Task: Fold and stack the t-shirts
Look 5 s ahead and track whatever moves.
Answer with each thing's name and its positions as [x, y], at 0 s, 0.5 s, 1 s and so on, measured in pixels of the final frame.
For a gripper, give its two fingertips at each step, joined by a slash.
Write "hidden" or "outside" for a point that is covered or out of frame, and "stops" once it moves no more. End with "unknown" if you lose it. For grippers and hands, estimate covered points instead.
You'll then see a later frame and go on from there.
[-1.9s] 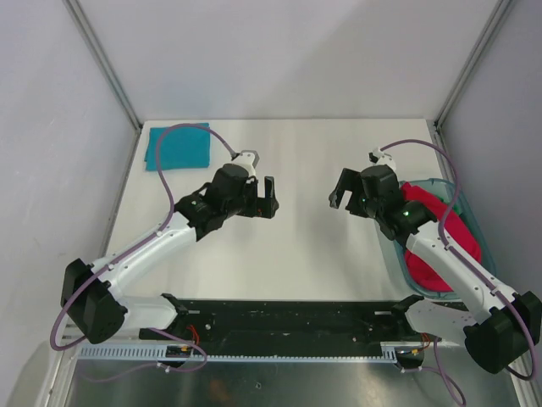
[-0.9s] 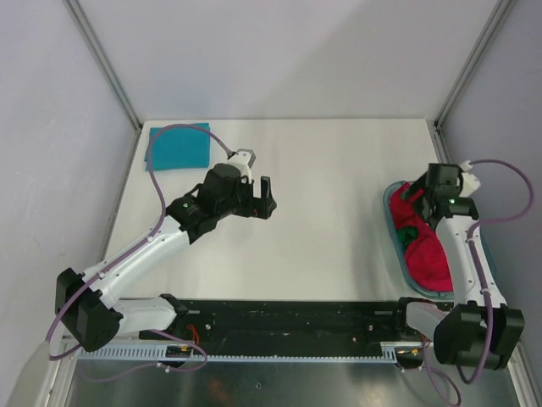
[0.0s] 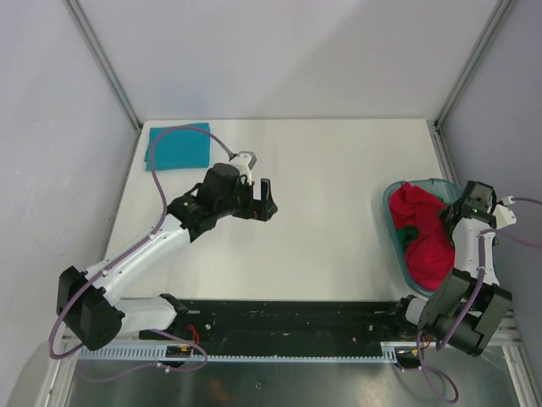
red t-shirt: [432, 236] [429, 235] [429, 215] [420, 193] [358, 151] [311, 174] [302, 190] stops
robot's left gripper: [249, 202]/[275, 208] [249, 203]/[275, 208] [249, 203]/[275, 208] [247, 202]/[274, 206] [237, 194]/[264, 197] [228, 200]/[255, 201] [230, 219]/[257, 217] [234, 225]/[260, 222] [232, 230]/[258, 226] [232, 232]/[257, 227] [244, 234]/[267, 229]
robot's right gripper: [446, 222]/[459, 249] [450, 231]/[450, 231] [463, 184]/[463, 184] [438, 137]/[438, 137] [365, 87]/[365, 88] [313, 115]/[329, 119] [318, 171]/[343, 177] [295, 220]/[313, 220] [294, 233]/[313, 232] [307, 223]/[309, 223] [341, 165]/[341, 165]

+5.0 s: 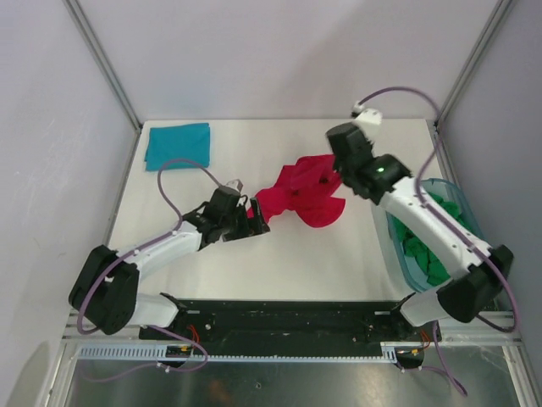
red t-shirt: [306, 192] [311, 186] [316, 182] [319, 180] [320, 178] [285, 170] [301, 165] [283, 139] [276, 111] [268, 146] [264, 162]
robot's left gripper: [245, 234]/[268, 229] [273, 232]/[292, 229] [291, 221]/[308, 218] [303, 210]/[317, 209] [301, 206]/[301, 206] [242, 146]/[242, 146] [209, 147]/[209, 147] [222, 81]/[222, 81] [207, 85]/[207, 85] [214, 215]/[230, 207] [186, 205]/[195, 196]
robot's right gripper: [346, 158]/[346, 158] [352, 136]/[352, 136] [353, 117]/[353, 117] [357, 115]/[357, 115] [361, 115]/[361, 115] [372, 125]/[372, 125] [386, 112]/[386, 112] [361, 86]/[361, 86] [377, 102]/[377, 102] [347, 194]/[362, 205] [300, 178]/[317, 180]

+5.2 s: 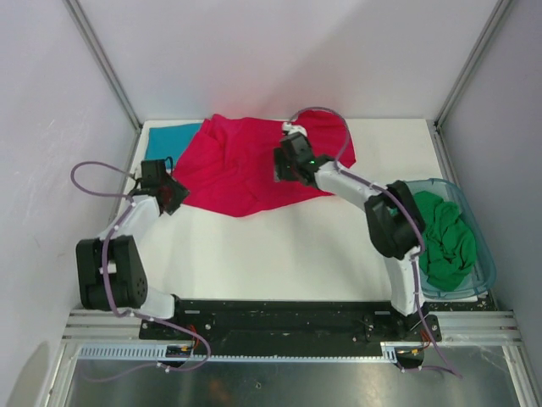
red t-shirt: [263, 163] [263, 163] [263, 163] [265, 165] [272, 173] [274, 175] [274, 176] [272, 178] [265, 186] stops
robot's left gripper: [178, 204]/[187, 195] [171, 204]/[177, 194] [169, 202]/[175, 194] [169, 204]/[175, 195] [176, 219]/[182, 211] [180, 230]/[187, 222] [183, 231]/[190, 224] [179, 227]/[179, 227] [161, 242]/[161, 242] stops
robot's right gripper: [278, 175]/[294, 174] [255, 189]/[270, 184] [254, 198]/[270, 191] [276, 199]/[276, 199] [304, 206]/[304, 206] [303, 209]/[303, 209] [302, 209]/[302, 209] [300, 215]/[301, 215] [287, 219]/[303, 217] [283, 181]/[299, 180] [276, 178]/[291, 176]

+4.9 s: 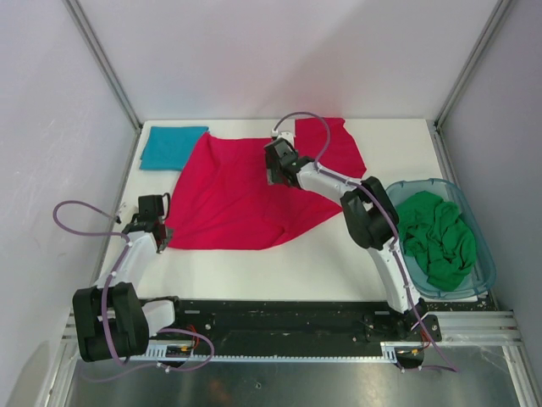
red t-shirt: [264, 186] [265, 186] [265, 186] [269, 188] [275, 194] [279, 201] [282, 203] [281, 201] [280, 195] stops
robot's left gripper: [161, 243]/[161, 243] [162, 243]/[162, 243] [162, 243]/[162, 243] [161, 242]/[161, 242] [163, 243]/[163, 243] [166, 251]/[166, 251] [173, 262]/[173, 262] [168, 239]/[168, 239] [178, 221]/[178, 221] [172, 237]/[172, 237] [176, 253]/[176, 253]
robot's right gripper: [275, 178]/[291, 176] [281, 181]/[291, 180] [292, 178]/[292, 178] [324, 190]/[324, 190] [356, 255]/[356, 255] [359, 277]/[359, 277] [369, 275]/[369, 275] [362, 240]/[362, 240] [357, 202]/[357, 202] [373, 202]/[373, 202] [380, 219]/[380, 219]

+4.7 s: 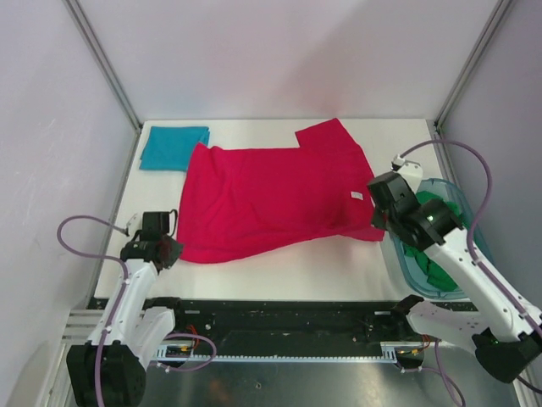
robot's left gripper: [176, 254]/[176, 254] [169, 233]/[169, 233] [162, 243]/[162, 243] [168, 249]/[168, 249] [173, 229]/[173, 229] [177, 216]/[177, 216] [176, 211]/[176, 211] [178, 212]/[178, 212] [163, 217]/[180, 203] [169, 230]/[180, 220] [172, 229]/[182, 220]
robot's right gripper: [381, 216]/[381, 216] [367, 208]/[367, 208] [368, 205]/[368, 205] [373, 225]/[373, 225] [361, 202]/[361, 202] [364, 181]/[364, 181] [368, 178]/[368, 178] [364, 180]/[364, 180] [355, 180]/[368, 183] [335, 187]/[345, 189] [341, 210]/[344, 210]

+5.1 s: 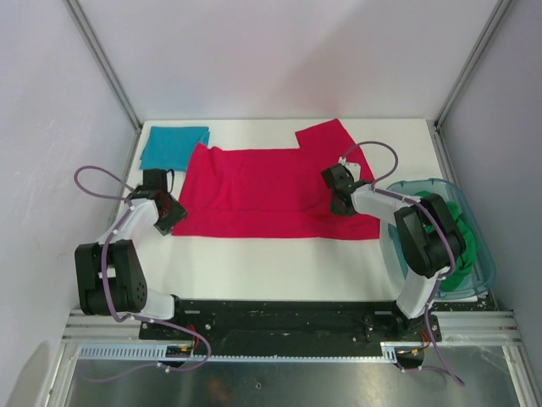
robot's right gripper: [341, 212]/[344, 212] [342, 201]/[345, 202] [332, 189]/[336, 189] [330, 195]/[337, 195] [331, 198]/[335, 198] [332, 196]/[332, 196] [319, 188]/[319, 188] [316, 183]/[316, 183] [316, 186]/[325, 187] [336, 179]/[351, 184] [361, 221]/[368, 224]

